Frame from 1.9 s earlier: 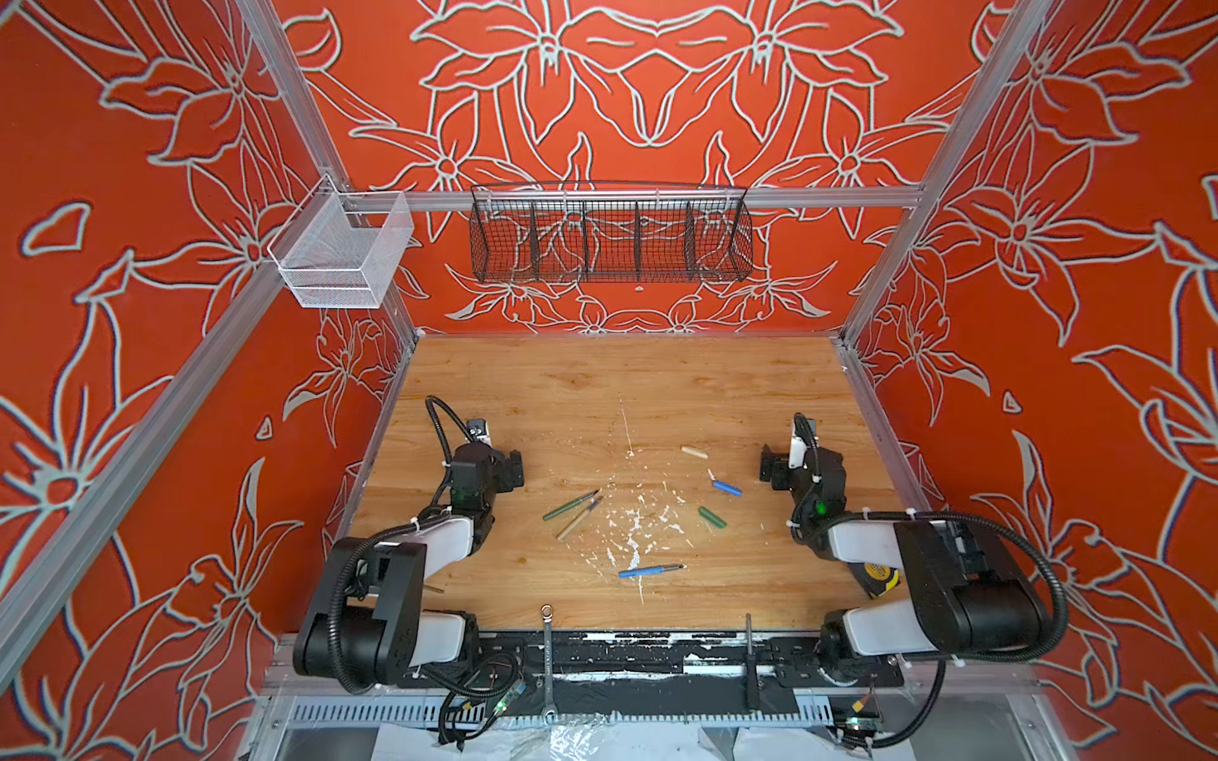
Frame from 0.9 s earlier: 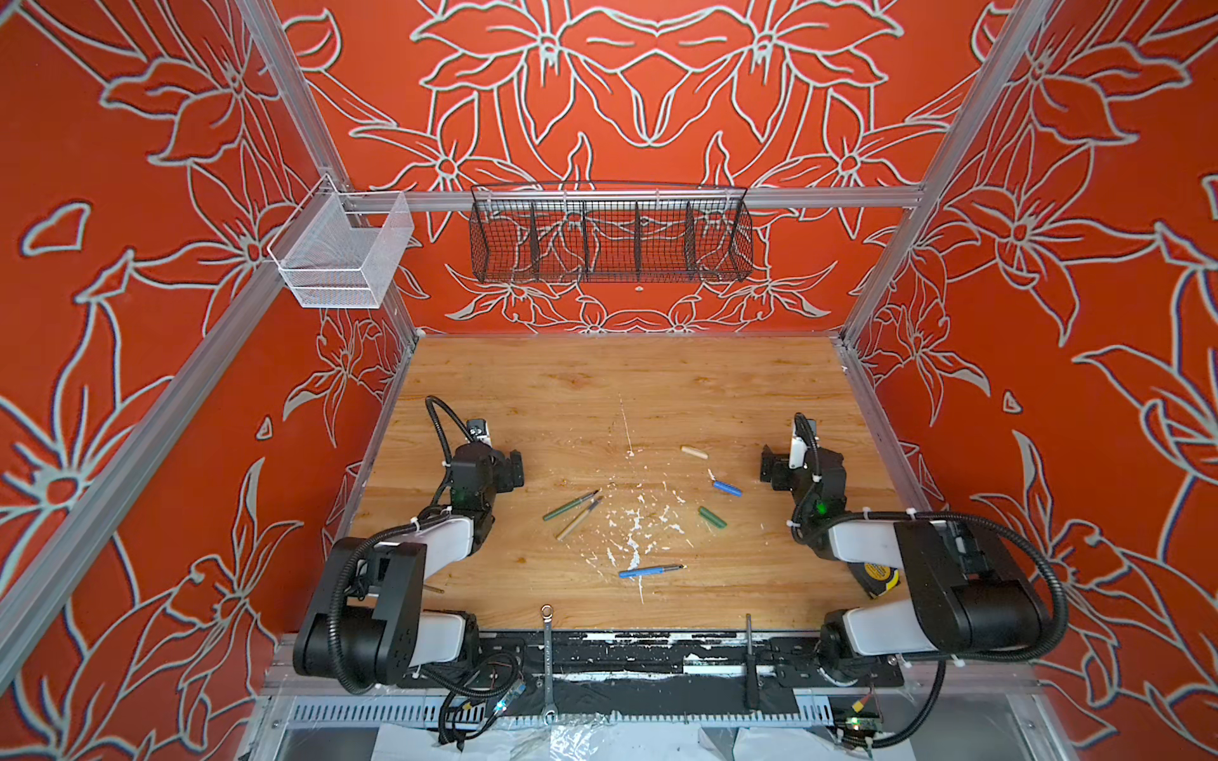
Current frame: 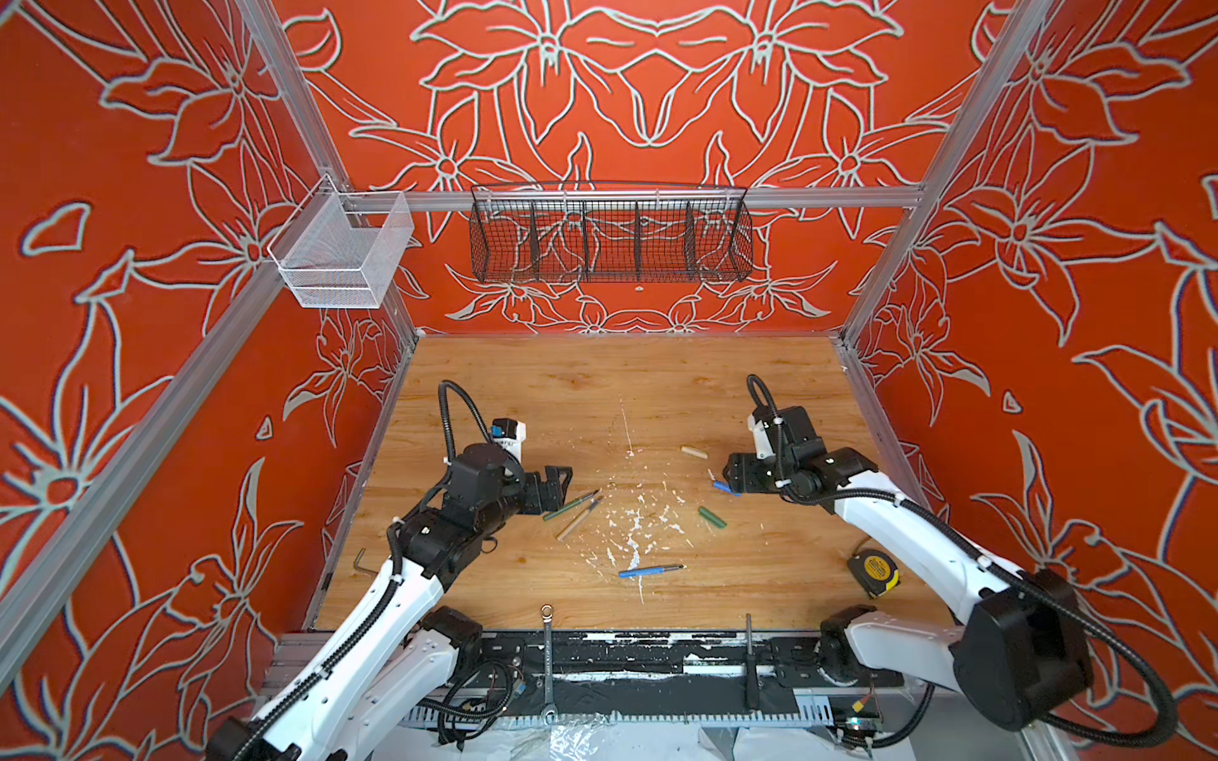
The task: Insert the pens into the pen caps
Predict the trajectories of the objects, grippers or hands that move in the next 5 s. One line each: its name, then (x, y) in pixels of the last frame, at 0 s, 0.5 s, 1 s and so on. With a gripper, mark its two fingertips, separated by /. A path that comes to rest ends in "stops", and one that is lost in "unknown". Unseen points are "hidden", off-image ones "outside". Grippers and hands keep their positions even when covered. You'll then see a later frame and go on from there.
robot's left gripper: (526, 472)/(569, 472) (540, 504)/(583, 504) (538, 500)/(582, 501) (535, 501)/(580, 501) (535, 502)/(580, 503) (542, 503)/(587, 506) (549, 510)/(594, 516) (552, 509)/(597, 516) (560, 509)/(604, 518) (591, 525)/(633, 545) (610, 542)/(651, 574)
robot's right gripper: (725, 473)/(760, 474) (702, 482)/(735, 482) (686, 477)/(718, 477) (682, 489)/(713, 489) (702, 494)/(735, 494) (721, 486)/(744, 489) (728, 487)/(741, 490) stops

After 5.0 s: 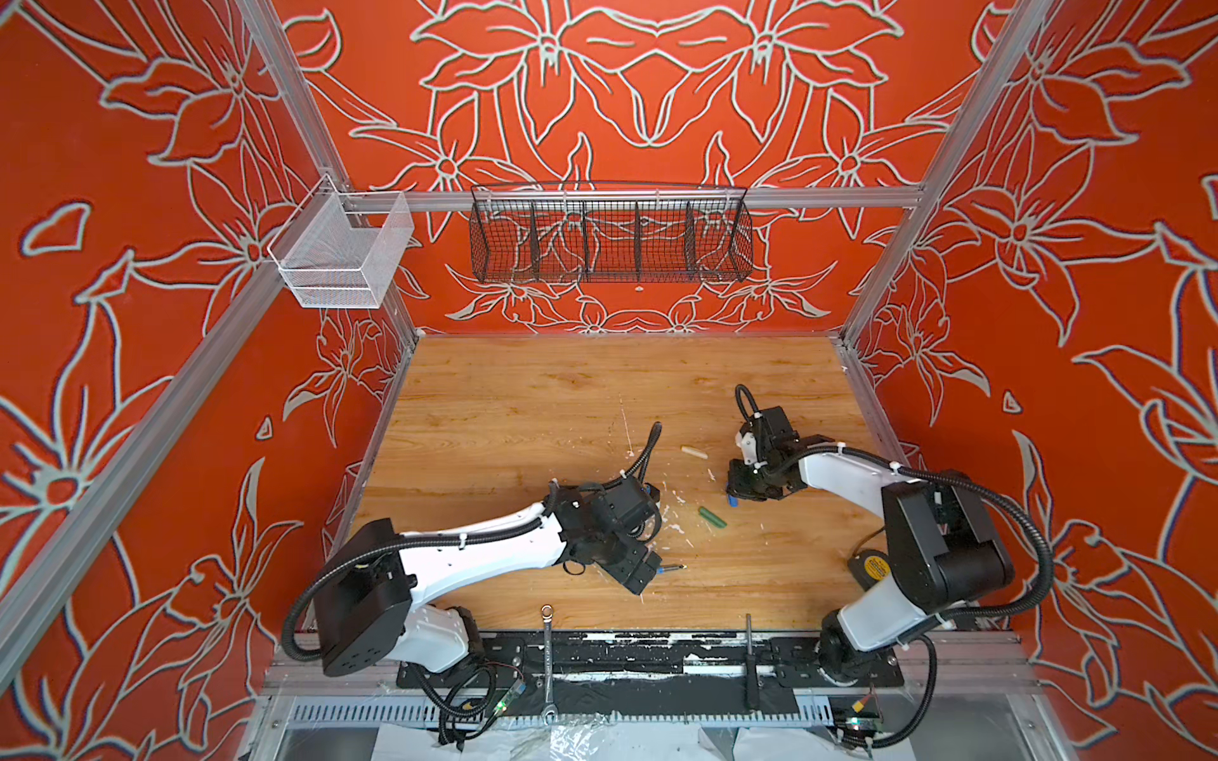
blue pen: (651, 571) (651, 571) (651, 571) hidden hidden hidden hidden hidden hidden hidden (711, 469)
blue pen cap: (733, 495) (736, 491) (738, 497) (738, 501) (738, 504) (738, 504) (738, 504) (738, 500) (738, 485) (740, 444) (745, 407)
robot's left gripper: (610, 542)/(651, 574) (618, 548)/(654, 584) (629, 557)/(655, 584) (630, 571)/(644, 584) (633, 570)/(637, 573) (632, 564)/(649, 573) (633, 567)/(644, 573) (632, 572)/(638, 575) (629, 573)/(631, 574) (680, 502)/(682, 504) (699, 481)/(701, 483)
robot's right gripper: (729, 491)/(734, 491) (734, 483)/(738, 484) (736, 492)/(740, 493) (737, 496)/(741, 497) (737, 499)/(741, 500) (737, 499)/(741, 500) (737, 498)/(741, 499) (737, 493)/(741, 494) (737, 487)/(741, 488) (738, 440)/(742, 440) (747, 402)/(751, 402)

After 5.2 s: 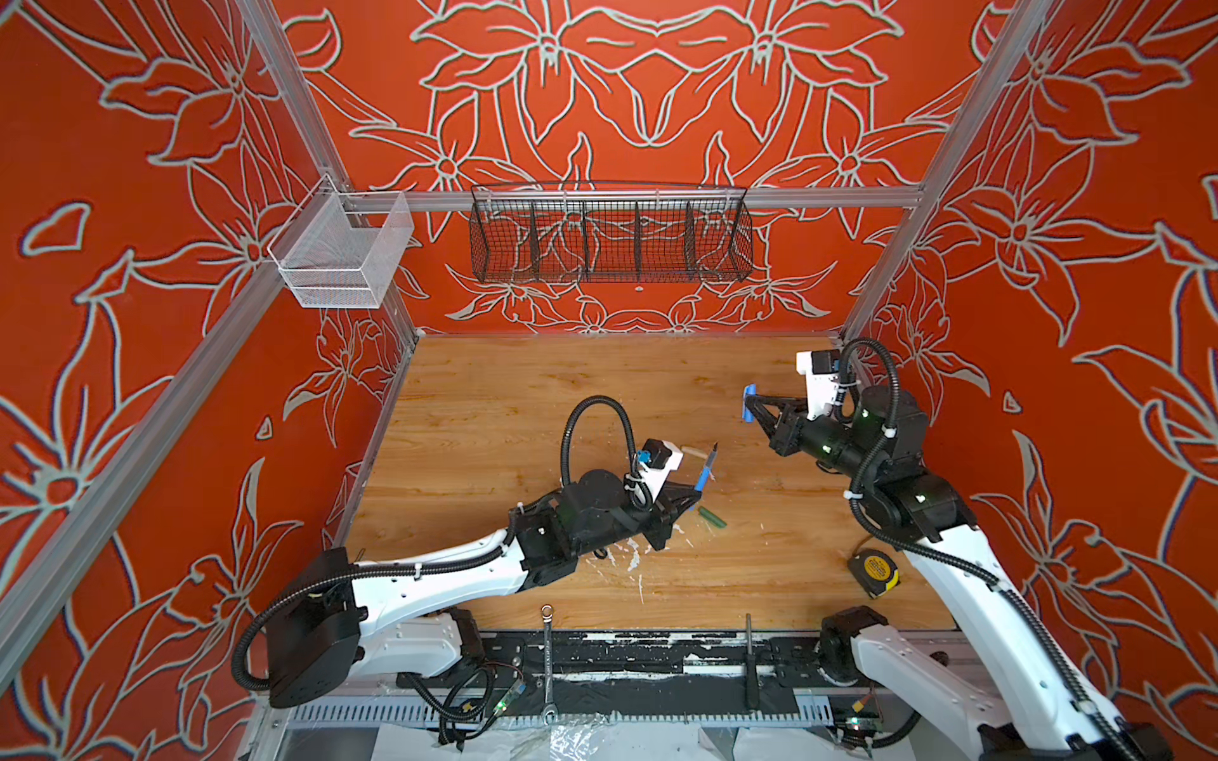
blue pen cap: (748, 403) (743, 399) (746, 405) (746, 403) (740, 405) (734, 408) (733, 416) (734, 416) (731, 421) stops
robot's right gripper: (748, 400)/(752, 399) (738, 402)/(741, 399) (745, 405)/(749, 402) (747, 401)/(750, 398) (735, 403)/(738, 401) (736, 406)/(739, 404) (732, 415)/(735, 413) (737, 412)/(740, 410) (733, 418)/(736, 416) (727, 426)/(729, 424) (727, 428)/(729, 426)

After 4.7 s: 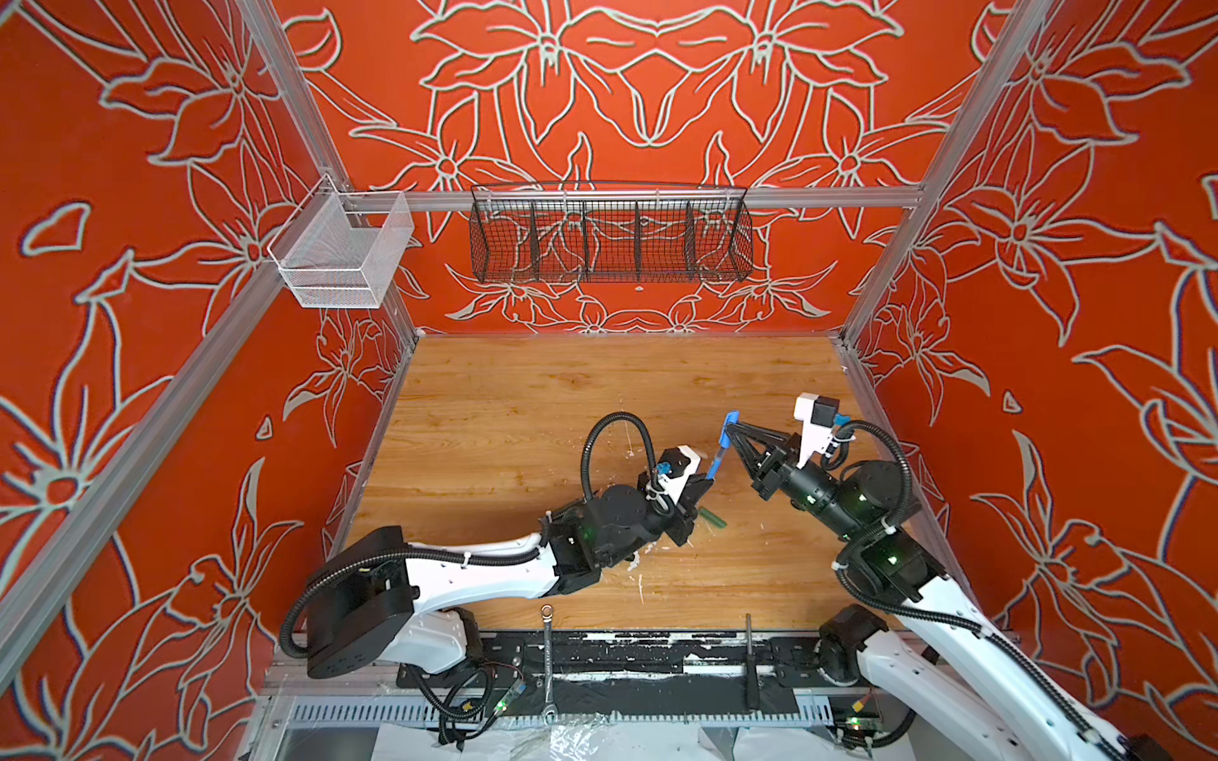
blue pen: (716, 462) (718, 460) (718, 456) (715, 445) (672, 457) (649, 471) (651, 473) (657, 474) stops
blue pen cap: (729, 428) (729, 430) (730, 430) (727, 420) (681, 431) (657, 446) (660, 447) (667, 447) (671, 445) stops
robot's left gripper: (708, 478)/(709, 479) (707, 478)/(709, 479) (711, 470)/(712, 471) (710, 459)/(711, 460) (666, 477)/(667, 479) (640, 490)/(641, 492) (643, 491)/(645, 492) (649, 491)/(650, 493) (653, 488)/(654, 490) (649, 481)/(658, 487) (657, 474)/(675, 490)
robot's right gripper: (727, 427)/(730, 425) (727, 430)/(729, 428) (726, 430)/(729, 428) (724, 446)/(739, 434) (698, 463)/(709, 448) (673, 466)/(678, 453) (664, 471)/(669, 456) (655, 470)/(660, 457) stops

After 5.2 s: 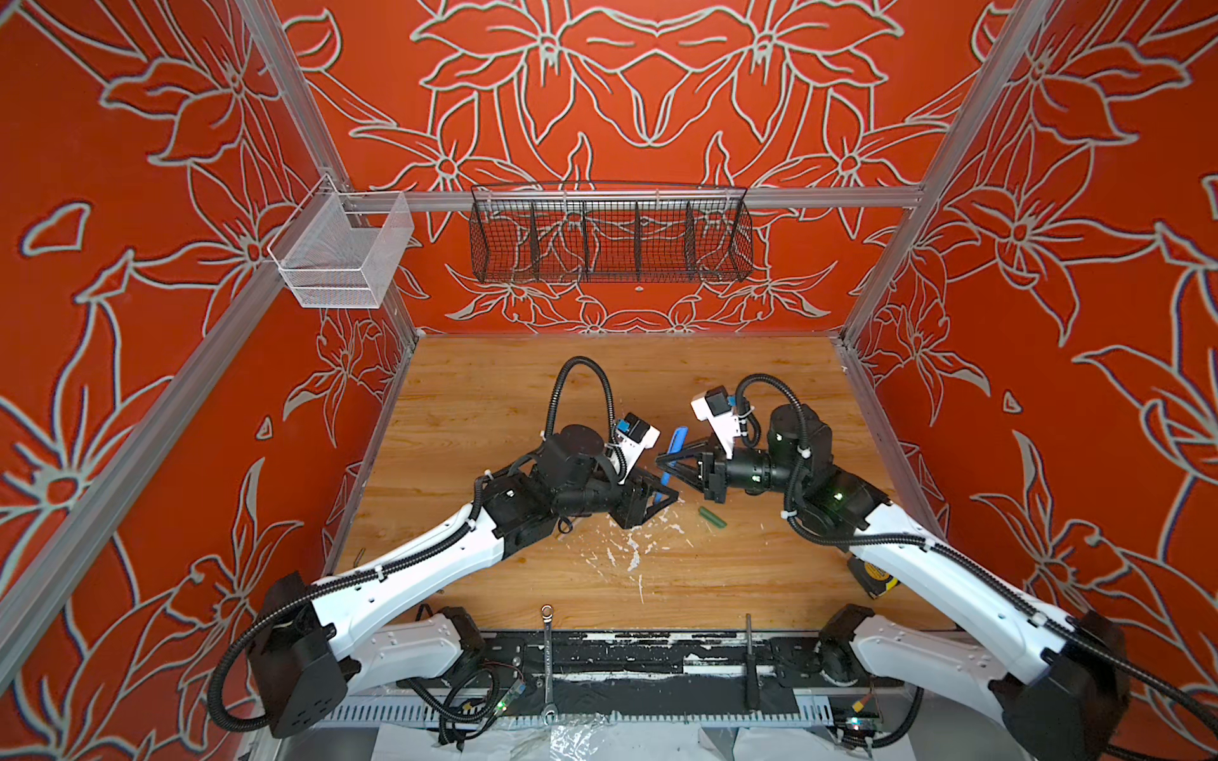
blue pen: (668, 476) (668, 476) (668, 476) (664, 467) (668, 468) (670, 470) (670, 470) (675, 461) (685, 457) (683, 481) (683, 503)
blue pen cap: (678, 441) (678, 441) (678, 441) (670, 436) (673, 439) (675, 443) (676, 443) (681, 434) (690, 427) (688, 452) (688, 474)
robot's left gripper: (661, 483)/(675, 496) (661, 485)/(672, 495) (667, 491)/(668, 492) (663, 486)/(664, 488) (665, 490)/(667, 491) (667, 494)/(668, 495) (667, 493)/(668, 494) (672, 476)/(673, 477) (680, 464)/(682, 465) (691, 457)/(692, 458) (675, 364)/(676, 364)
robot's right gripper: (657, 462)/(658, 459) (657, 462)/(658, 459) (658, 460)/(659, 458) (667, 458)/(679, 444) (682, 439)/(697, 429) (671, 431)/(683, 422) (670, 429)/(675, 426) (677, 418)/(679, 416) (687, 408)/(689, 408) (699, 404)/(701, 404) (683, 466)/(686, 466)

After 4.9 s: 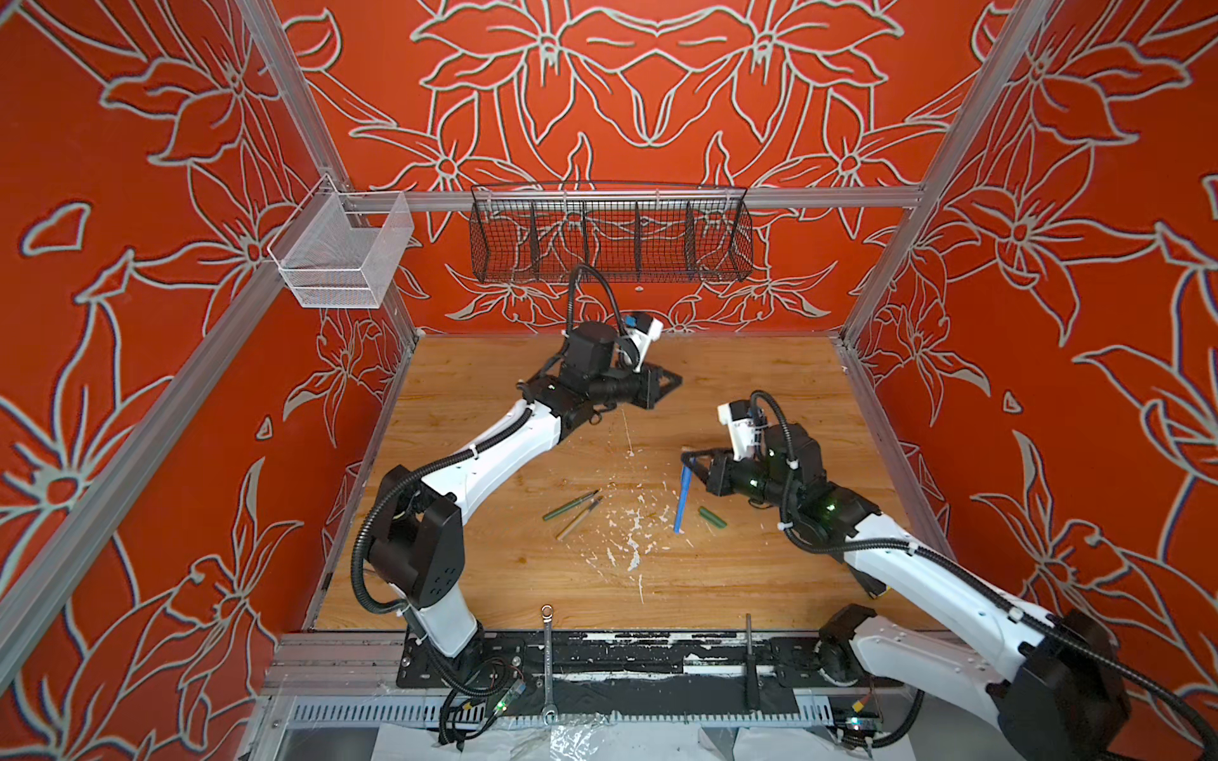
blue pen: (681, 504) (691, 493) (682, 478) (683, 474) (690, 467) (700, 462) (706, 471) (687, 510) (693, 486) stops
blue pen cap: (685, 476) (699, 465) (693, 447) (694, 445) (701, 440) (710, 438) (717, 443) (698, 485) (706, 461) (702, 452) (700, 451)
robot's left gripper: (682, 383)/(683, 383) (645, 430)/(664, 435) (652, 496)/(677, 509) (672, 494)/(684, 500) (682, 495)/(684, 496) (693, 481)/(695, 482) (704, 472)/(706, 473) (679, 420)/(679, 421) (665, 475)/(684, 486) (674, 490)/(687, 499) (684, 496)/(685, 497)
robot's right gripper: (686, 454)/(689, 454) (705, 441)/(708, 442) (693, 428)/(695, 429) (694, 430)/(696, 431) (696, 429)/(698, 430) (709, 421)/(712, 423) (715, 429)/(718, 430) (701, 466)/(704, 467) (713, 439)/(716, 440) (702, 437)/(705, 438) (701, 437)/(703, 438)

